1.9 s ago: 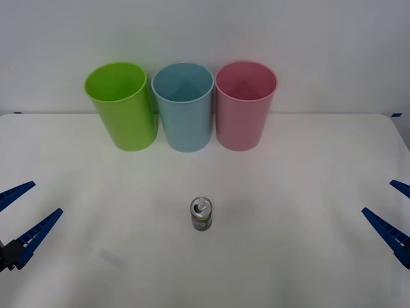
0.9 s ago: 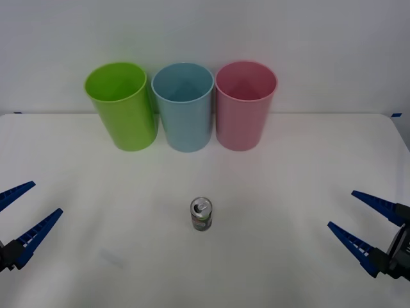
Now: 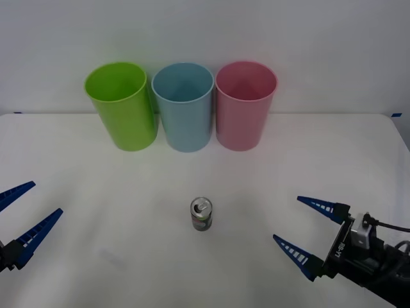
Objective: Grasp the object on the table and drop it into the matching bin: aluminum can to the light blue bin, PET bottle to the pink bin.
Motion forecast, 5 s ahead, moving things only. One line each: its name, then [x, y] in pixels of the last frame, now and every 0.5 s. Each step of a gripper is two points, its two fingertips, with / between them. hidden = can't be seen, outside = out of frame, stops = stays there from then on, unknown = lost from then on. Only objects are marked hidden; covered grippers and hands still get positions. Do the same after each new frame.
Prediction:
aluminum soda can: [201, 214] [201, 214] [201, 214] [201, 214] [201, 214] [201, 214] [201, 214] [201, 214] [200, 212] [199, 211] [201, 203]
robot's right gripper: [275, 234]/[297, 199] [245, 239]/[266, 206] [226, 238]/[249, 206] [214, 236]/[237, 205] [202, 232]/[225, 202] [194, 230]/[218, 199] [186, 227]/[209, 197] [180, 228]/[203, 198] [186, 220]/[197, 205] [190, 213]/[192, 211] [191, 201]/[193, 199]

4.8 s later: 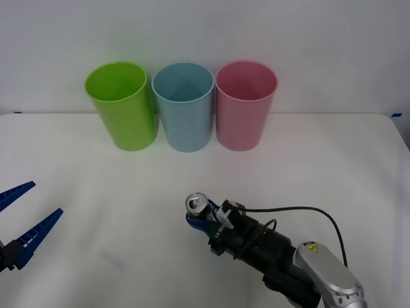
aluminum soda can: [199, 210] [204, 193] [209, 175] [209, 144] [208, 113] [208, 92] [208, 77] [209, 62] [204, 55] [197, 51] [192, 47]
robot's right gripper: [189, 208]/[191, 206] [193, 191]/[195, 189] [196, 170]/[198, 168] [202, 144]/[205, 142] [199, 107]/[201, 105] [188, 77]/[191, 76] [196, 55]/[199, 54] [204, 48]/[207, 47] [193, 57]/[196, 56] [185, 51]/[188, 50] [186, 40]/[188, 39]

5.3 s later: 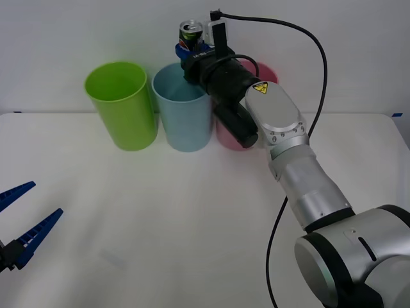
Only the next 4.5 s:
aluminum soda can: [191, 45] [184, 51] hidden hidden hidden hidden hidden hidden hidden hidden
robot's right gripper: [183, 41]/[185, 40] [174, 47]/[177, 46] [162, 51]/[189, 41] [158, 63]/[193, 47] [140, 92]/[178, 72] [150, 121]/[188, 95] [191, 154]/[223, 123] [237, 176]/[265, 140] [282, 200]/[308, 163] [316, 216]/[339, 179]

